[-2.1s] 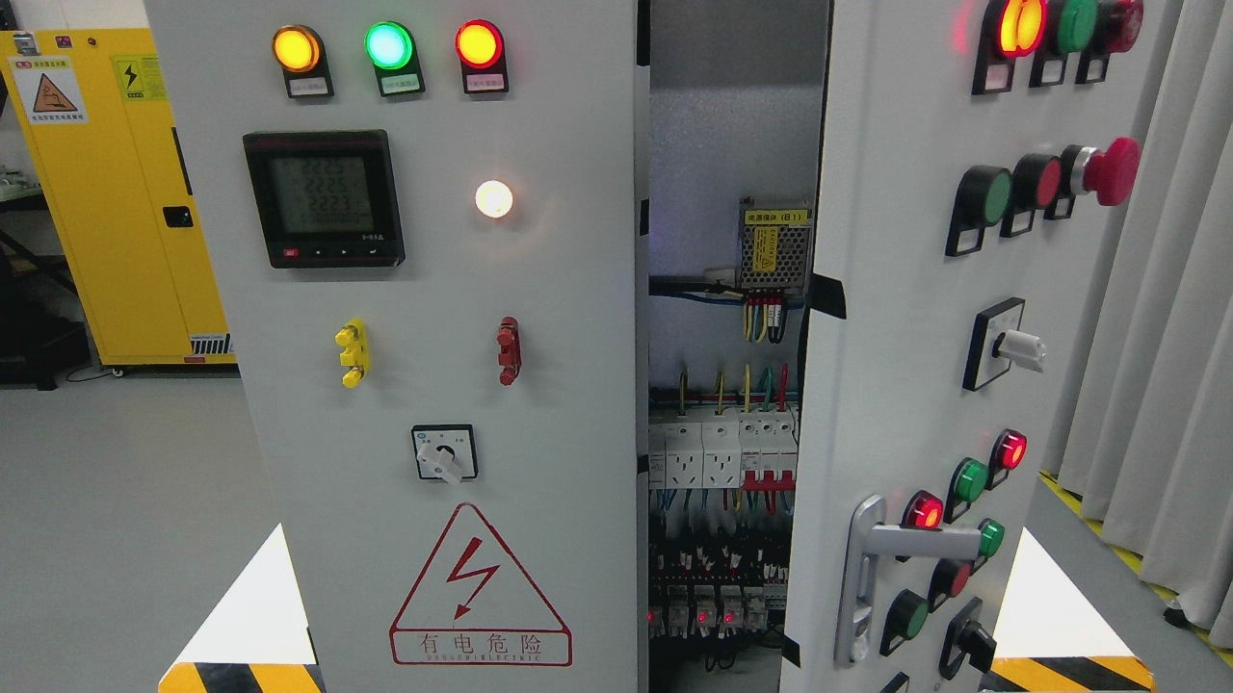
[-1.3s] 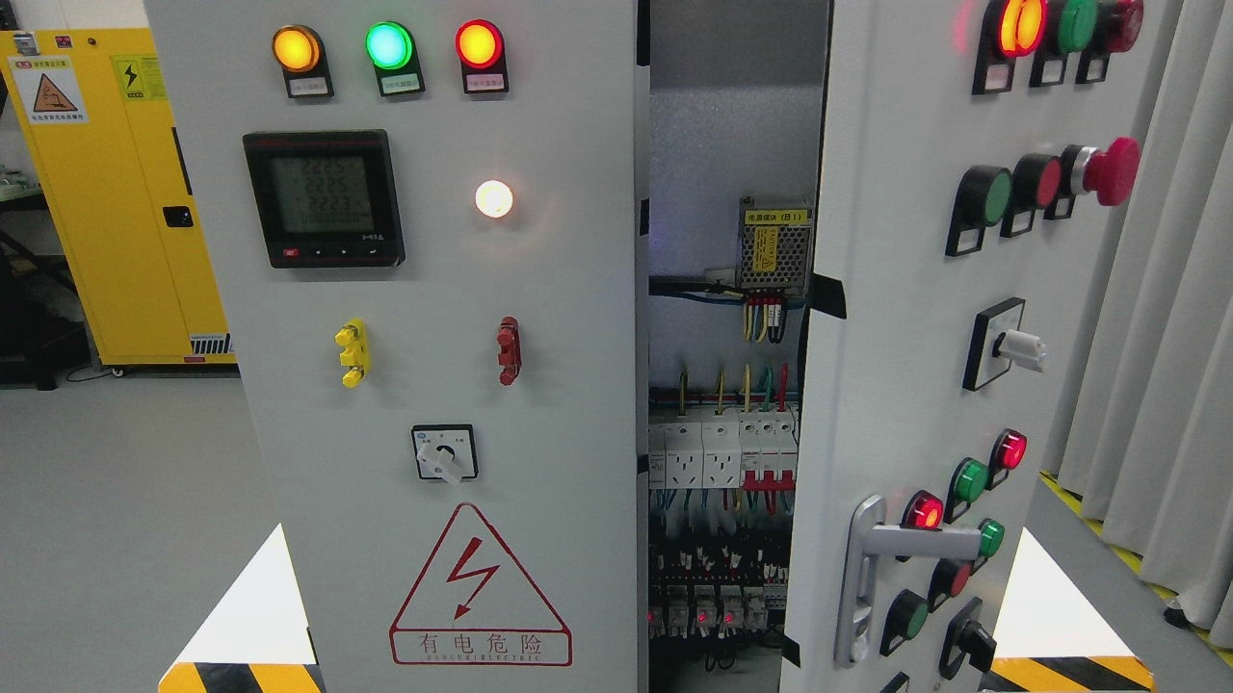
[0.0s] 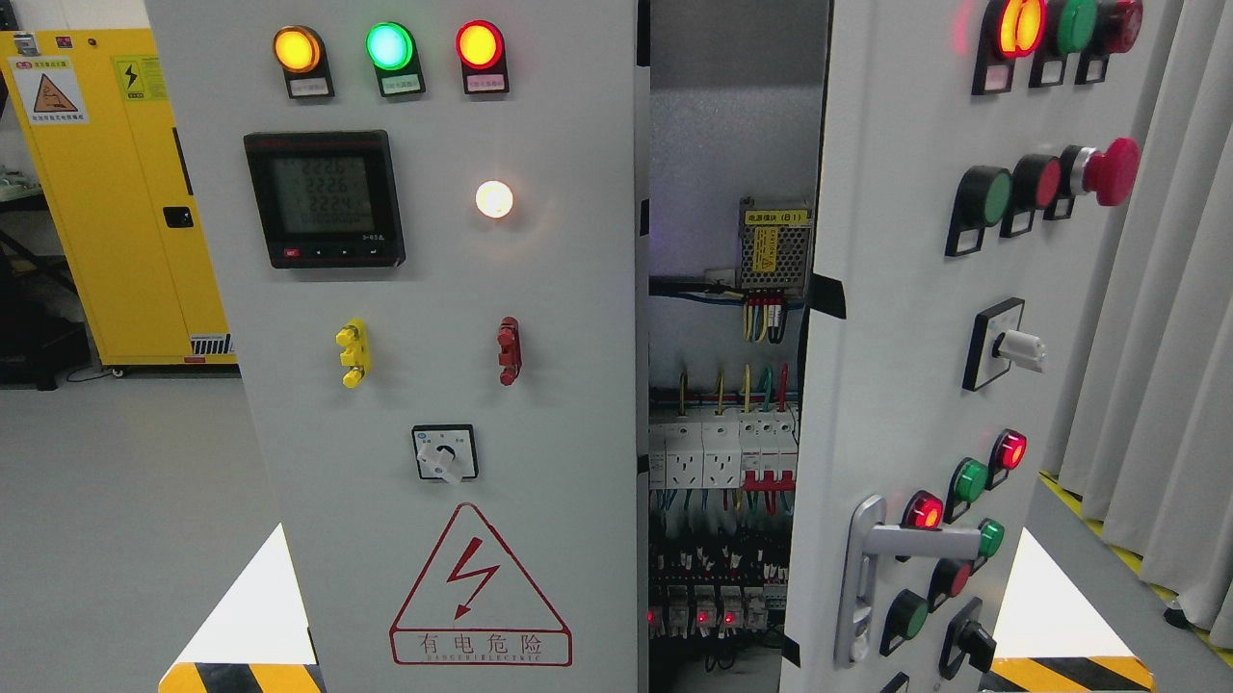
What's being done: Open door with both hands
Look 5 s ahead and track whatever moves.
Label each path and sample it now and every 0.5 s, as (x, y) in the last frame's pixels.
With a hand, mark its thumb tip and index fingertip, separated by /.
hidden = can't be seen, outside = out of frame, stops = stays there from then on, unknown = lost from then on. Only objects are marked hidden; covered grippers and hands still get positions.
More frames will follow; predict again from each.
left robot hand: outside outside outside outside (85, 674)/(301, 666) (132, 571)/(356, 555) (216, 448)/(427, 459) (389, 362)/(558, 401) (552, 311)/(702, 370) (668, 273)/(814, 352) (766, 248)/(907, 341)

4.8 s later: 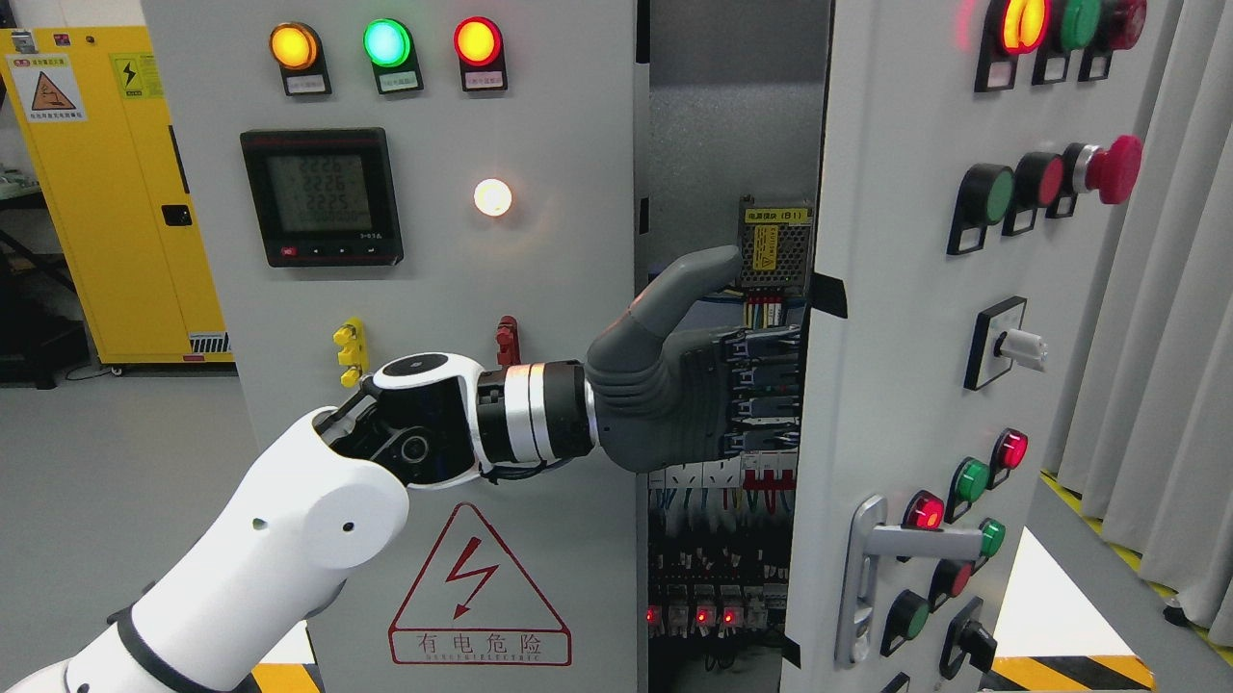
grey cabinet door with push buttons and handle: (940, 331) (998, 331) (1059, 331) (1104, 344) (1127, 369) (1131, 381) stops
left robot hand: (738, 254)/(877, 343) (811, 238)/(955, 337) (885, 241)/(1022, 345) (960, 255)/(1101, 362) (1050, 271)/(1196, 379) (1115, 271)/(1231, 393) (1188, 275)/(1231, 400) (1207, 282)/(1231, 410) (1225, 290)/(1231, 420) (1231, 291)/(1231, 423) (1184, 300)/(1207, 418)

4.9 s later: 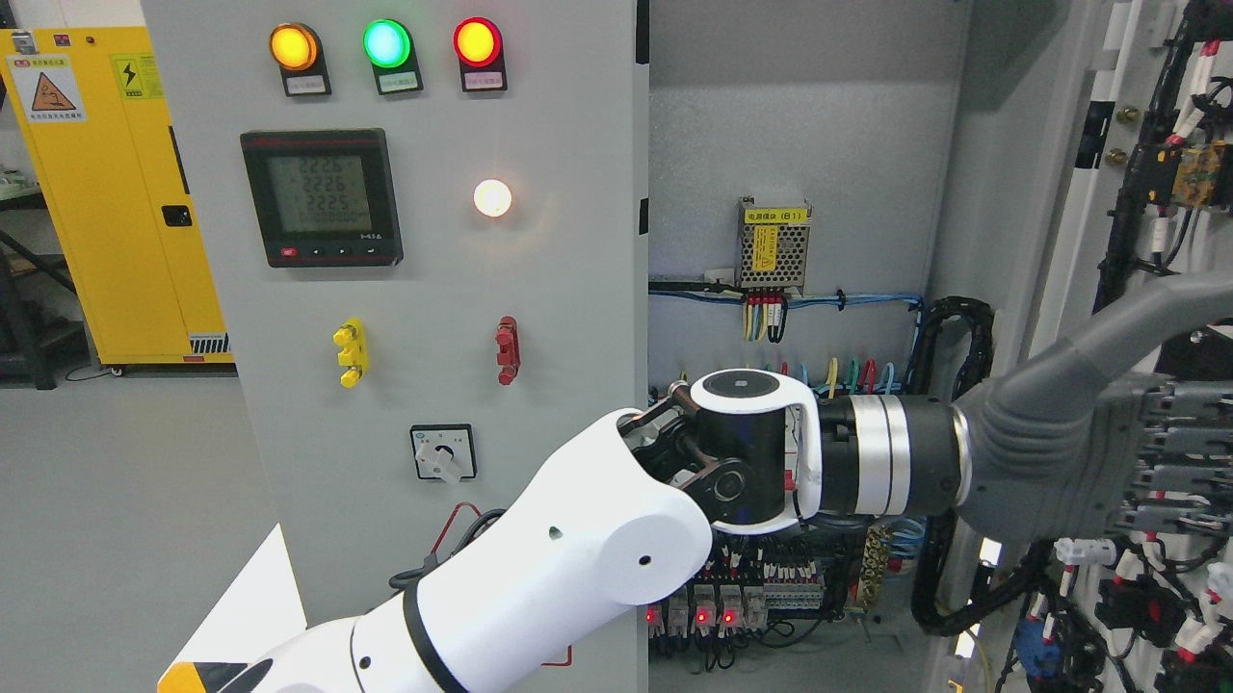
left robot hand: (1231, 287)/(1231, 410) (975, 356)/(1094, 454) outside outside outside outside outside outside outside outside outside

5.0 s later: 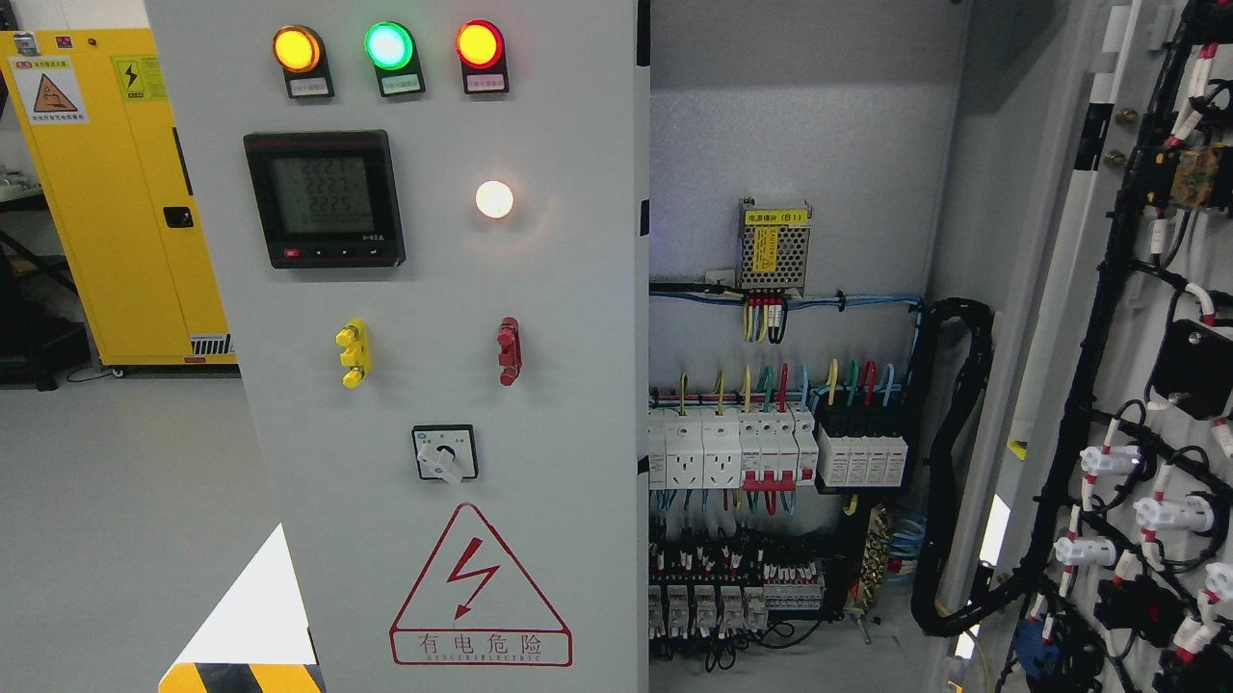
right robot hand: outside outside outside (763, 691)/(734, 576) (740, 589)/(708, 487) (722, 480)/(701, 406) (717, 421)/(699, 368) (709, 394)/(686, 355) (701, 384)/(664, 354) (699, 379)/(646, 352) (702, 373)/(632, 347)

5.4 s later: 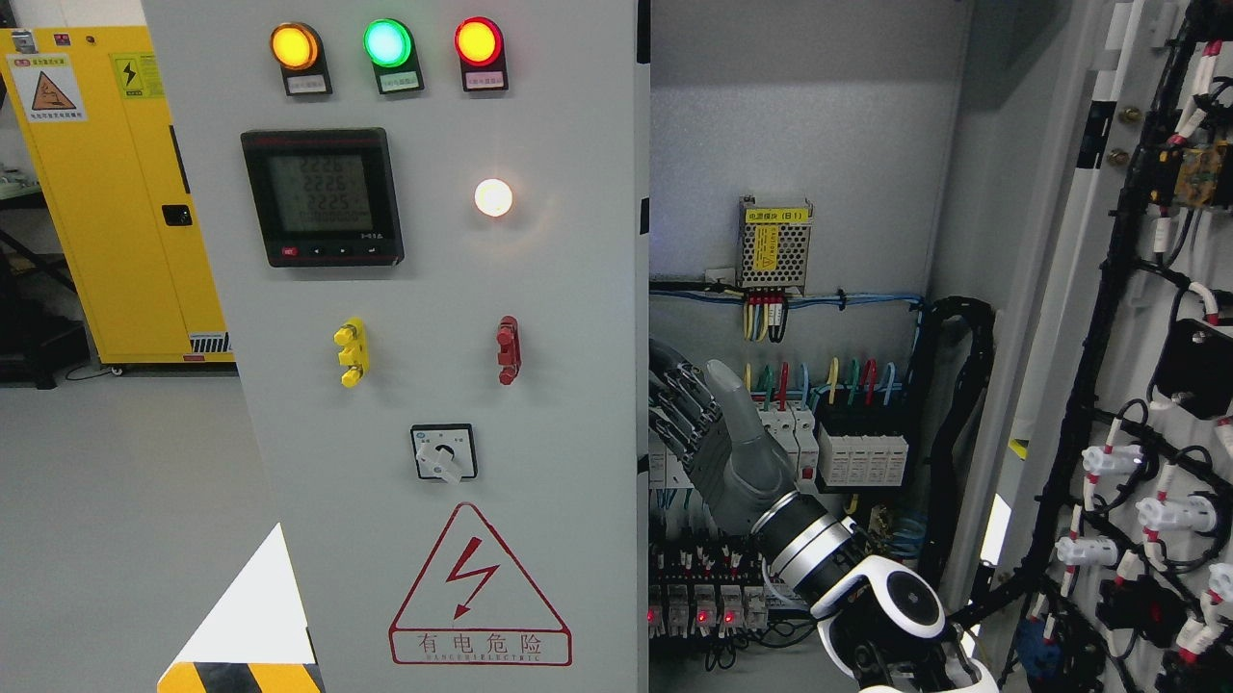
grey cabinet door with meter and warning sign: (435, 331) (435, 331) (435, 331) (435, 331) (434, 331) (357, 331) (262, 331) (166, 331) (142, 352) (123, 369) (122, 369)
right robot hand: (713, 364)/(626, 339) (717, 358)/(624, 339) (717, 360)/(620, 343) (714, 356)/(616, 340) (713, 352)/(613, 339) (710, 371)/(607, 358) (707, 394)/(599, 383) (703, 418)/(592, 408) (617, 525)/(511, 513) (547, 612)/(445, 599) outside

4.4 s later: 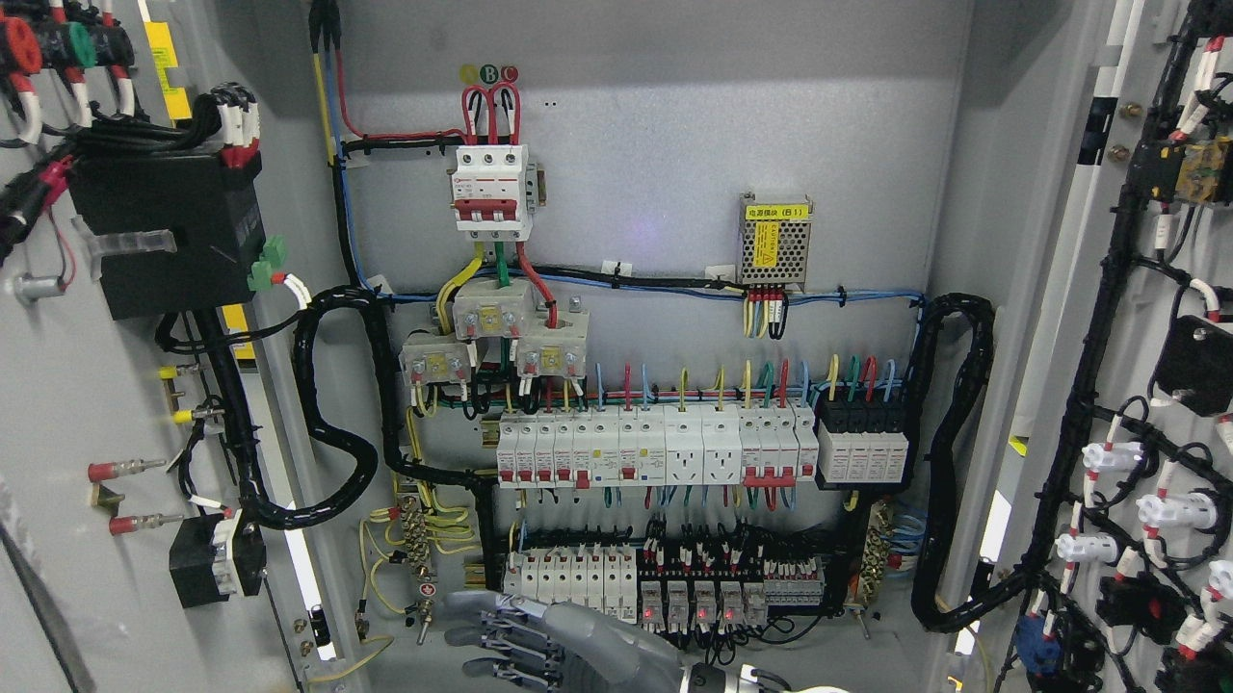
robot's right hand: (481, 631) outside outside outside outside outside outside outside outside outside outside

